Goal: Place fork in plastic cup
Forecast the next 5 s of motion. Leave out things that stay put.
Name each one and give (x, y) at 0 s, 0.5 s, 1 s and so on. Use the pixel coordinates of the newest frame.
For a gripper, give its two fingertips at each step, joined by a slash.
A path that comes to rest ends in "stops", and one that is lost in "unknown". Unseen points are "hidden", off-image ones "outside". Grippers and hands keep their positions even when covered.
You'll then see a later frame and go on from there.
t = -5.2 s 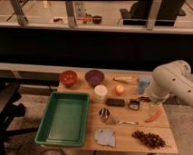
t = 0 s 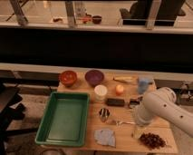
robot's right gripper: (135, 136)/(127, 112) (133, 137)/(126, 113) (133, 136)/(126, 113) (132, 135)/(125, 113) (129, 134)/(123, 112) (129, 136)/(123, 115) (131, 138)/(125, 118) (129, 135)/(123, 114) (126, 133)/(121, 112) (125, 132)/(120, 112) (127, 130)/(123, 111)

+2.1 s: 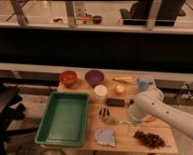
robot's right gripper: (129, 134)/(123, 112) (129, 136)/(123, 115) (131, 138)/(125, 118) (128, 134)/(123, 113) (126, 133)/(121, 112) (125, 131)/(121, 111) (128, 130)/(123, 111) (127, 127)/(124, 112) (127, 124)/(125, 114) (126, 120)/(125, 117) (126, 121)/(125, 119)

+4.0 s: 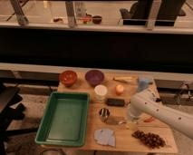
metal fork: (123, 122) (125, 121) (126, 121) (127, 120) (129, 118) (131, 116) (133, 112) (135, 110) (138, 110) (136, 109) (137, 107)
robot's right gripper: (127, 124)/(125, 114) (126, 120)/(125, 117) (126, 121)/(125, 119) (128, 119)/(127, 117) (130, 117)/(129, 115) (132, 115)/(131, 113) (135, 112)/(134, 109) (136, 110)/(136, 108) (139, 110)/(138, 107) (137, 110)/(136, 108) (137, 107)/(136, 104)

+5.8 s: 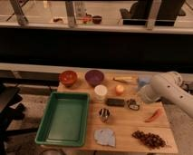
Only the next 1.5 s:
robot's right gripper: (137, 101)/(136, 99) (138, 99)/(137, 97) (140, 98)/(139, 96) (140, 99)/(139, 97)

